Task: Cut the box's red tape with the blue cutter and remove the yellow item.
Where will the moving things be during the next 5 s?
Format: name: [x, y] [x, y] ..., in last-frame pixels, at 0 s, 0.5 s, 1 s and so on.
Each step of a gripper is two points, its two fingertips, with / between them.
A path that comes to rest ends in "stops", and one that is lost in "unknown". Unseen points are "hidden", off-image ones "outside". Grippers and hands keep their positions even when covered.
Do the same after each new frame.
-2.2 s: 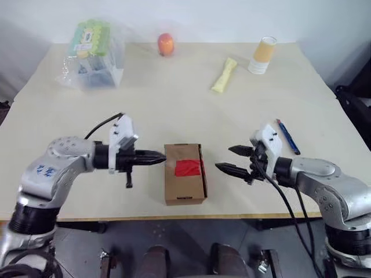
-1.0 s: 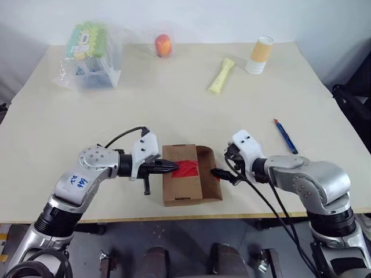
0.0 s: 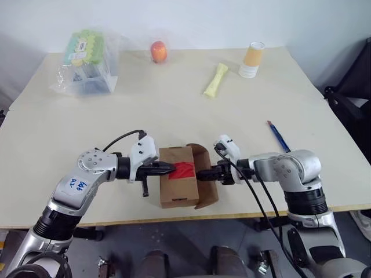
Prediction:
cardboard box with red tape: [187, 176] [194, 174] [206, 169] [214, 167] [210, 167] [204, 168] [198, 169] [214, 151] [222, 138] [223, 139] [228, 141]
left gripper: [176, 169]/[174, 167] [186, 164]/[184, 163] [199, 158]/[197, 156] [206, 154]/[204, 153] [201, 155]/[199, 154] [193, 156]/[191, 155] [188, 158]/[186, 156] [198, 148]/[197, 147] [198, 149]/[196, 148] [195, 142]/[194, 141] [205, 143]/[203, 141]
right gripper: [195, 176]/[197, 174] [208, 166]/[209, 164] [227, 152]/[229, 151] [235, 150]/[237, 148] [222, 158]/[223, 157] [209, 162]/[210, 160] [201, 162]/[202, 160] [218, 145]/[219, 143] [220, 130]/[221, 128] [225, 131]/[226, 128] [238, 133]/[240, 131]

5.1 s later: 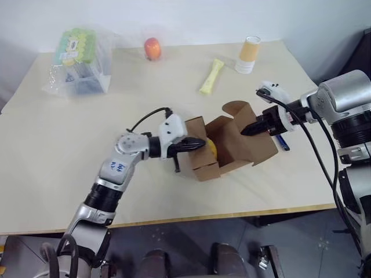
cardboard box with red tape: [230, 142] [222, 148] [223, 148] [224, 148] [231, 147] [232, 146] [231, 138] [233, 138] [237, 138] [235, 137] [233, 136]
yellow and white plush toy: [206, 151] [197, 160] [199, 160] [201, 160] [207, 160] [206, 159] [209, 147] [214, 152] [220, 146] [226, 134] [206, 126]
left gripper: [206, 143]/[205, 141] [183, 163]/[182, 162] [155, 170]/[148, 162] [119, 180]/[105, 164] [152, 168]/[142, 150] [211, 164]/[208, 150] [219, 136]/[214, 132] [193, 113]/[190, 107] [194, 124]/[191, 117] [214, 123]/[211, 117] [206, 124]/[202, 119]
right gripper: [241, 134]/[242, 131] [236, 141]/[237, 139] [249, 153]/[250, 137] [268, 166]/[268, 133] [262, 181]/[274, 148] [273, 192]/[289, 157] [269, 184]/[288, 151] [250, 174]/[260, 142] [253, 174]/[265, 143] [262, 180]/[279, 151] [259, 182]/[277, 153]

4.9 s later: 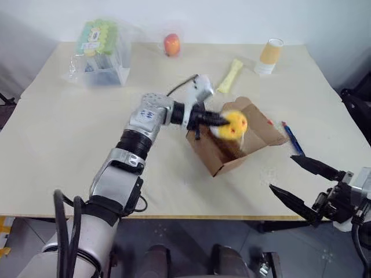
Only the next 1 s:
yellow and white plush toy: [230, 125] [112, 128] [100, 144]
left gripper: [230, 123]/[227, 118] [111, 127]/[105, 124] [108, 147]/[90, 141]
right gripper: [269, 185]/[290, 156] [217, 170]/[227, 137] [193, 182]/[198, 148]

